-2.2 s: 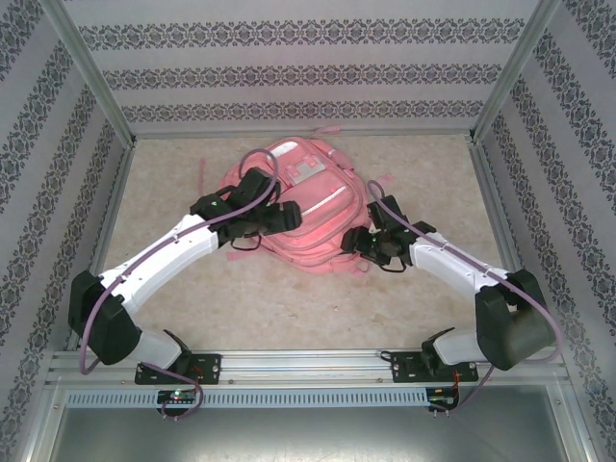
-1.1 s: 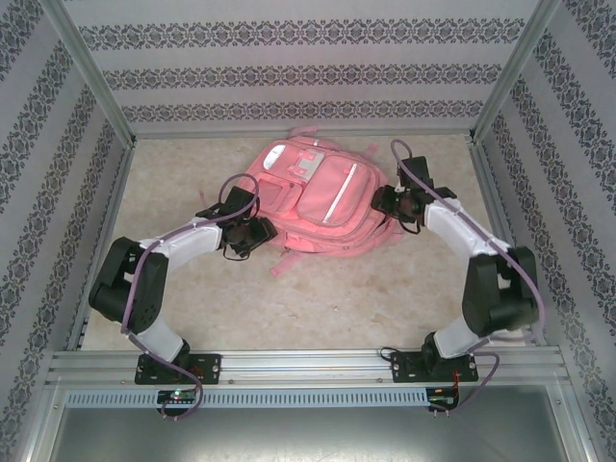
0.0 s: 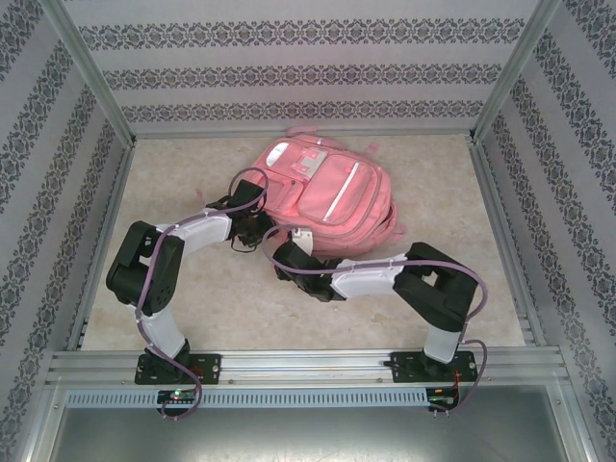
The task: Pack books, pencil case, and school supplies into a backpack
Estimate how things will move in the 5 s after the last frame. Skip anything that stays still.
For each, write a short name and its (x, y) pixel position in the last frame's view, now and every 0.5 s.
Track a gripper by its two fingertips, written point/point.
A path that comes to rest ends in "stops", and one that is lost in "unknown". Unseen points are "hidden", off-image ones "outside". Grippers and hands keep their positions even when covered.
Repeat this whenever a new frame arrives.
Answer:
pink backpack: (321, 197) (321, 197) (320, 197) (319, 197) (319, 196) (312, 197) (304, 197) (299, 197) (298, 196) (290, 199) (276, 206)
robot's left gripper: (260, 227)/(266, 223) (260, 227)/(266, 223) (260, 227)/(266, 223) (260, 226)/(266, 223) (258, 221)/(259, 220) (250, 219)/(250, 219) (225, 221)/(234, 213) (273, 246)/(287, 235) (303, 244)/(313, 234) (287, 235)/(287, 235) (212, 242)/(212, 242)
robot's right gripper: (281, 257)/(288, 257) (278, 255)/(286, 257) (279, 247)/(286, 249) (283, 246)/(283, 246) (292, 251)/(292, 251) (325, 259)/(325, 259) (341, 256)/(341, 256) (334, 261)/(334, 261) (333, 261)/(333, 261) (331, 258)/(331, 258) (327, 258)/(327, 258)

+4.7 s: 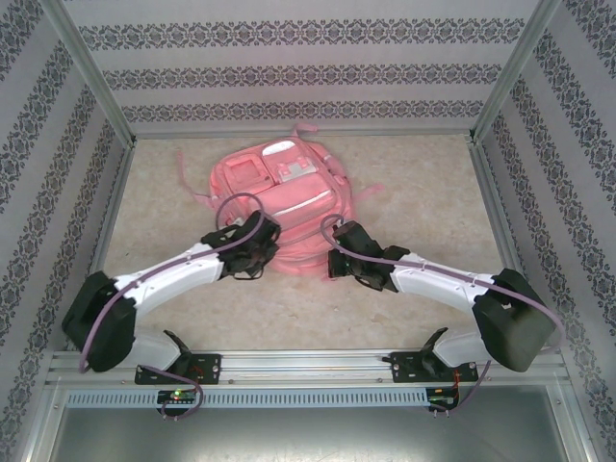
pink backpack: (282, 203) (271, 208) (265, 212) (265, 212) (265, 212) (266, 212) (266, 211) (268, 211) (269, 211) (269, 211) (263, 211)
robot's left gripper: (258, 240)/(259, 240) (200, 240)/(200, 240) (210, 241)/(222, 230) (260, 254)/(272, 242) (269, 240)/(280, 226) (280, 235)/(280, 235) (256, 242)/(257, 242) (252, 243)/(259, 236) (269, 238)/(283, 224) (262, 236)/(265, 231) (237, 234)/(237, 233)
robot's right gripper: (333, 257)/(333, 257) (313, 261)/(313, 261) (303, 263)/(303, 263) (303, 264)/(303, 264) (304, 264)/(304, 264) (305, 264)/(305, 264) (315, 258)/(315, 258) (323, 255)/(323, 255) (320, 258)/(320, 258) (315, 261)/(315, 261) (316, 256)/(316, 256)

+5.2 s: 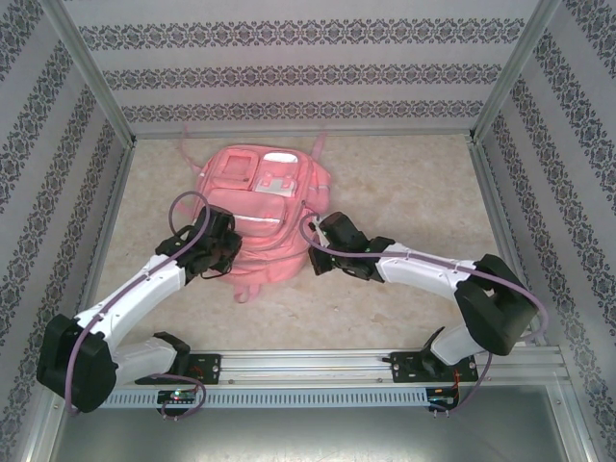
pink backpack: (260, 212) (257, 211) (256, 211) (256, 210) (255, 210) (256, 213) (271, 215) (282, 217) stops
robot's left gripper: (224, 236)/(224, 235) (204, 236)/(209, 231) (220, 268)/(231, 252) (244, 261)/(253, 244) (245, 244)/(246, 244) (212, 254)/(213, 254) (241, 243)/(242, 243) (215, 218)/(246, 196) (133, 237)/(167, 218) (138, 245)/(169, 232) (143, 225)/(175, 212)
robot's right gripper: (314, 252)/(314, 252) (304, 251)/(304, 251) (296, 261)/(296, 261) (296, 263)/(296, 263) (296, 261)/(296, 261) (313, 244)/(313, 244) (341, 219)/(341, 219) (356, 201)/(378, 201) (401, 204)/(437, 210) (406, 213)/(441, 217) (409, 208)/(443, 213)

